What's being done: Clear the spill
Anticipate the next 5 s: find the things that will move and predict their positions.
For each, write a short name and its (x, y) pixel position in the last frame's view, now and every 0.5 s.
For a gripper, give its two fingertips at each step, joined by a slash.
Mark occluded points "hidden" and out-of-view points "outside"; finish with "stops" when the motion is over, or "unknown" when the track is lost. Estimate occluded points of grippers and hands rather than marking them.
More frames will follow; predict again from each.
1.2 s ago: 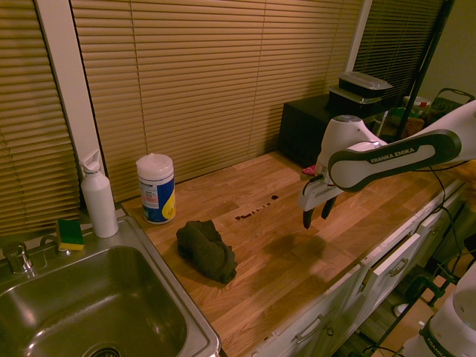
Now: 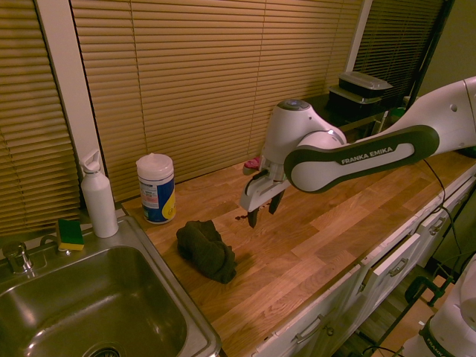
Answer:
dark green cloth: (206, 251) (206, 251) (206, 251) (206, 251) (207, 251) (210, 249) (215, 244) (230, 231) (246, 217) (268, 204) (286, 196)
gripper: (272, 211)/(253, 224) (240, 219)/(220, 234) (212, 227)/(188, 241) (208, 232)/(184, 244) (212, 232)/(188, 244) (209, 233)/(192, 242) (212, 224)/(205, 227) (222, 211)/(218, 213) (244, 198)/(241, 200) (270, 191)/(267, 191) (296, 182)/(293, 183)

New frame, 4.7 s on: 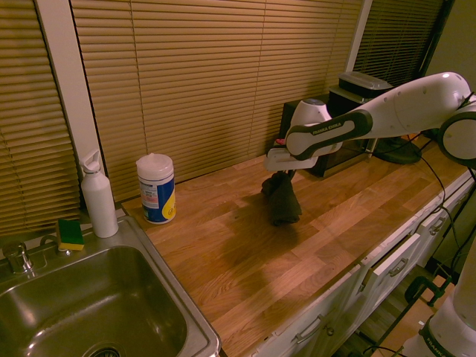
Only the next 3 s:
dark green cloth: (282, 198) (290, 195) (269, 212) (246, 231) (224, 248) (218, 251) (218, 251)
gripper: (284, 186)/(280, 187) (293, 183)/(290, 183) (267, 192)/(264, 193) (243, 214)/(239, 215) (216, 231)/(212, 234) (208, 234)/(204, 236) (214, 222)/(204, 227)

